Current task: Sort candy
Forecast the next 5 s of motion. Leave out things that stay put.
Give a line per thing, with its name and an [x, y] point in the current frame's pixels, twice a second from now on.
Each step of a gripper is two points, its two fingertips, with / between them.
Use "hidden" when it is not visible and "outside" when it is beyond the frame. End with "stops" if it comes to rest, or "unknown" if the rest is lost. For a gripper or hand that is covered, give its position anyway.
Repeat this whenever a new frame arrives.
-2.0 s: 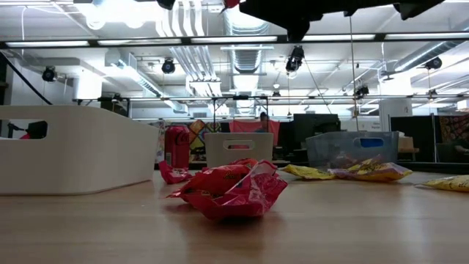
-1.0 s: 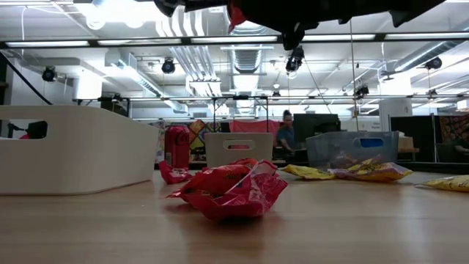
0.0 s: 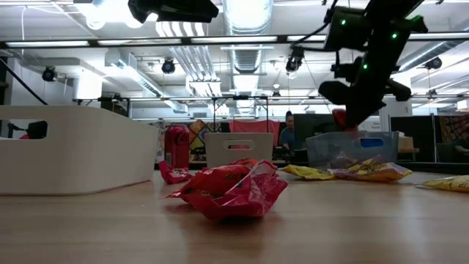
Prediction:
red candy packet: [344, 123] [345, 156] [346, 161] stops
yellow Sour Patch packet: [454, 183] [454, 183] [454, 183] [454, 183] [454, 183] [452, 182] [443, 171] [414, 141] [361, 50] [340, 20] [327, 20]
robot's left gripper: [210, 17]/[216, 13] [206, 27]/[211, 23] [205, 42]/[204, 35] [207, 39]/[208, 33] [207, 40]/[208, 34] [210, 36]/[212, 32] [212, 36]/[213, 32] [215, 30]/[215, 24] outside outside outside
robot's right gripper: [349, 127]/[350, 127] [338, 124]/[347, 124] [312, 85]/[318, 87] [351, 86]/[353, 96] outside outside outside [437, 142]/[437, 142] [382, 29]/[382, 29] outside outside

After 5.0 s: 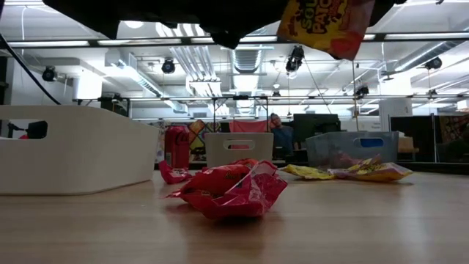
yellow Sour Patch packet: [327, 20] [305, 35] [260, 70] [250, 103] [241, 137] hidden hidden hidden hidden hidden hidden
robot's left gripper: outside [301, 16]/[301, 15] [259, 60]/[259, 60] [235, 101]/[235, 101] [231, 136]/[231, 136] [239, 134]/[239, 135] [244, 90]/[245, 88] [226, 35]/[226, 29] [217, 34]/[215, 25] [218, 44]/[216, 36] [212, 52]/[212, 47]
robot's right gripper: outside [323, 17]/[322, 19] [321, 24]/[316, 38] [320, 35]/[314, 48] [325, 50]/[319, 62] [325, 51]/[319, 63] [306, 55]/[305, 63] [288, 56]/[289, 64] [291, 64]/[293, 73] [296, 77]/[298, 83] [267, 70]/[269, 75]

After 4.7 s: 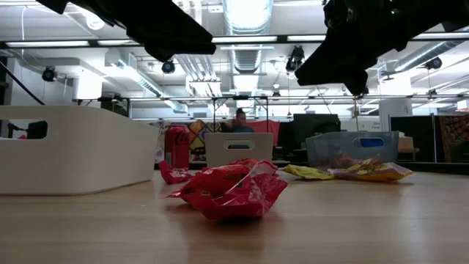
red candy packet: [234, 170] [234, 170] [234, 170] [233, 171] [231, 166] [249, 128] [308, 113] [333, 143] [332, 158] stops
robot's left gripper: [213, 48]/[210, 41] [206, 52]/[206, 48] [199, 61]/[199, 59] [200, 61]/[200, 58] [201, 60]/[201, 57] [201, 60]/[201, 57] [202, 57]/[203, 54] [203, 56]/[204, 53] [201, 54]/[200, 48] [173, 70]/[171, 62] [189, 77]/[194, 67]
robot's right gripper: [295, 77]/[297, 82] [257, 94]/[260, 98] [242, 130]/[251, 130] [240, 178]/[249, 172] [230, 170]/[231, 169] [250, 131]/[251, 131] [329, 104]/[330, 103] [329, 119]/[332, 118] [315, 107]/[320, 108] [314, 73]/[315, 79] [349, 49]/[347, 58]

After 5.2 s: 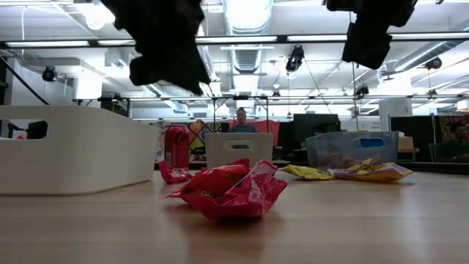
dark pink candy packet: [182, 174] [182, 174] [182, 174] [183, 174] [184, 174] [186, 174] [184, 175] [182, 175] [182, 175] [183, 175] [194, 160]
robot's left gripper: [200, 94]/[206, 86] [192, 128]/[198, 130] [188, 157]/[193, 162] [180, 160]/[185, 166] [183, 174]/[188, 180] [193, 177]/[193, 178] [214, 165]/[214, 165] [193, 152]/[197, 159] [185, 170]/[191, 183] [189, 179]/[190, 181] [203, 161]/[203, 161]
robot's right gripper: [349, 49]/[347, 58] [335, 59]/[334, 65] [334, 60]/[333, 66] [333, 60]/[332, 66] [333, 59]/[332, 65] [333, 60]/[332, 66] [335, 63]/[334, 69] [335, 64]/[334, 69] [332, 61]/[331, 67] stops

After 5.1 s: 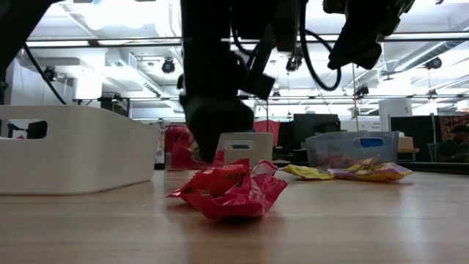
dark pink candy packet: [196, 157] [193, 111] [145, 87] [100, 93] hidden hidden hidden hidden hidden hidden hidden
robot's left gripper: [206, 156]/[206, 156] [211, 105]/[211, 105] [139, 72]/[139, 72] [114, 109]/[114, 110] [116, 107]/[111, 109] [140, 72]/[134, 72] outside [163, 21]/[155, 19] [175, 38]/[168, 37] [189, 31]/[184, 29] [195, 26]/[190, 23]
robot's right gripper: [332, 61]/[331, 67] [334, 64]/[333, 70] [335, 69]/[334, 74] [335, 69]/[334, 75] [334, 69]/[334, 75] [347, 63]/[347, 71] [418, 108]/[421, 111] [458, 108]/[462, 111] [415, 115]/[428, 120] [413, 152]/[421, 151] [379, 158]/[388, 157]

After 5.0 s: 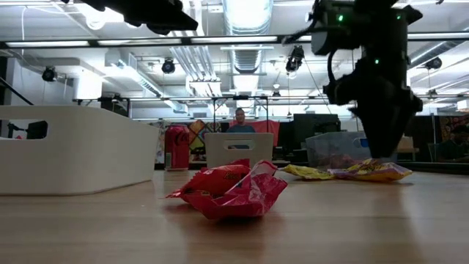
yellow Sour Patch packet: [382, 172] [383, 173] [381, 150] [339, 106] [297, 62] [262, 28] [258, 30] [249, 39] [235, 55] [236, 88] [239, 109]
robot's left gripper: [195, 26]/[190, 23] [198, 24]/[194, 20] [212, 19]/[210, 14] [238, 23]/[237, 16] [252, 36]/[253, 30] [253, 36]/[255, 29] [253, 36]/[254, 32] [250, 33]/[250, 33] [231, 51]/[231, 51] [226, 97]/[226, 97] [234, 126]/[234, 126]
robot's right gripper: [379, 158]/[388, 157] [389, 183]/[392, 180] [386, 152]/[386, 152] [339, 96]/[339, 97] [268, 38]/[269, 38] [264, 33]/[264, 34] [257, 39]/[257, 39] [260, 33]/[262, 37] [314, 72]/[317, 82] [356, 94]/[355, 99] [348, 94]/[347, 99]

